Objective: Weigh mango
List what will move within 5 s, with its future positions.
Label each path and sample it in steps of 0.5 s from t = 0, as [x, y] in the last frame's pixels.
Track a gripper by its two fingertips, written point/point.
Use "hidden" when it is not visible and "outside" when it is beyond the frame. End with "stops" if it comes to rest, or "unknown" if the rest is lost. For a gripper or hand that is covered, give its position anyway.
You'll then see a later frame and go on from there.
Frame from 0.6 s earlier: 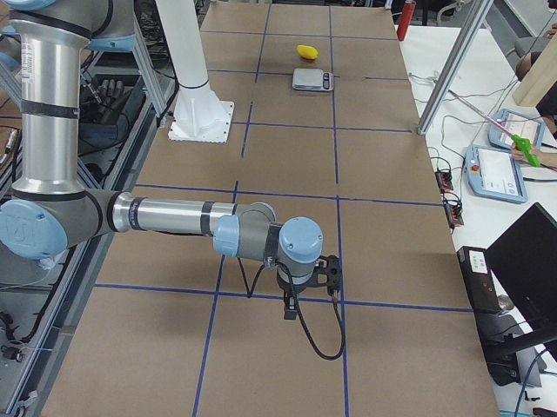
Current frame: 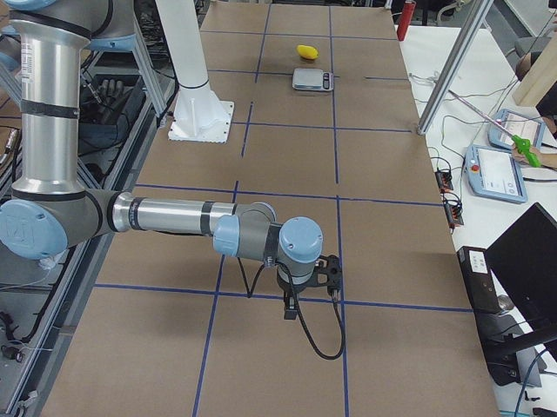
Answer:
yellow mango: [307, 52] [307, 52] [307, 52] [307, 52] [307, 52] [307, 52] [311, 35] [314, 17] [318, 6] [319, 12] [317, 37]
right gripper: outside outside [312, 28]/[311, 23] [310, 41]/[309, 35] [308, 57]/[308, 51] [307, 57]/[307, 52] [311, 40]/[311, 35] [315, 22]/[314, 17] [319, 11]/[318, 6] [321, 18]/[320, 12] [318, 42]/[317, 36]

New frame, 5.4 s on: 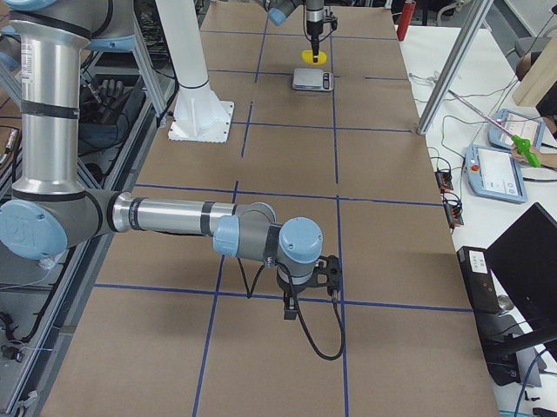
yellow mango: [314, 57] [313, 63] [313, 69] stops

